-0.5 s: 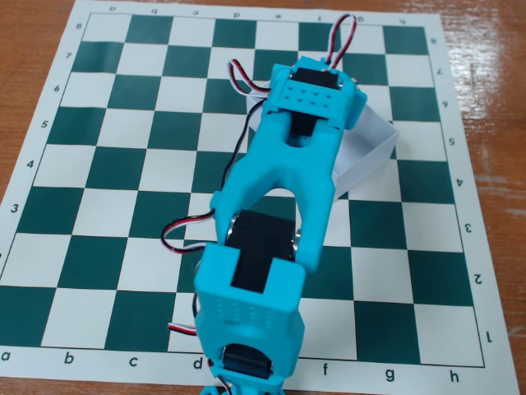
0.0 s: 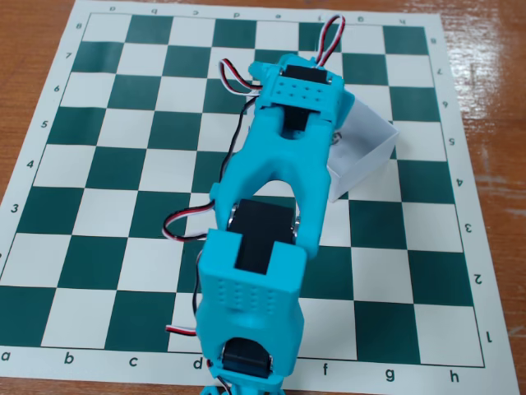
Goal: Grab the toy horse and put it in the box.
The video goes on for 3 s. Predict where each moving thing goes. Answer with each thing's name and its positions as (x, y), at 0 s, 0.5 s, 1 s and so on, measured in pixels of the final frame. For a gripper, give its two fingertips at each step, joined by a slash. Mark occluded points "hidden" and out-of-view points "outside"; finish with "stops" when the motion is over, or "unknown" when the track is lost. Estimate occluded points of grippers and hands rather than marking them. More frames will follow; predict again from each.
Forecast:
gripper: (288, 197)/(309, 149) (291, 196)/(313, 145) (285, 199)/(305, 149) (291, 204)/(311, 156) (305, 189)/(325, 140) (313, 174)/(333, 124) (306, 194)/(324, 147)

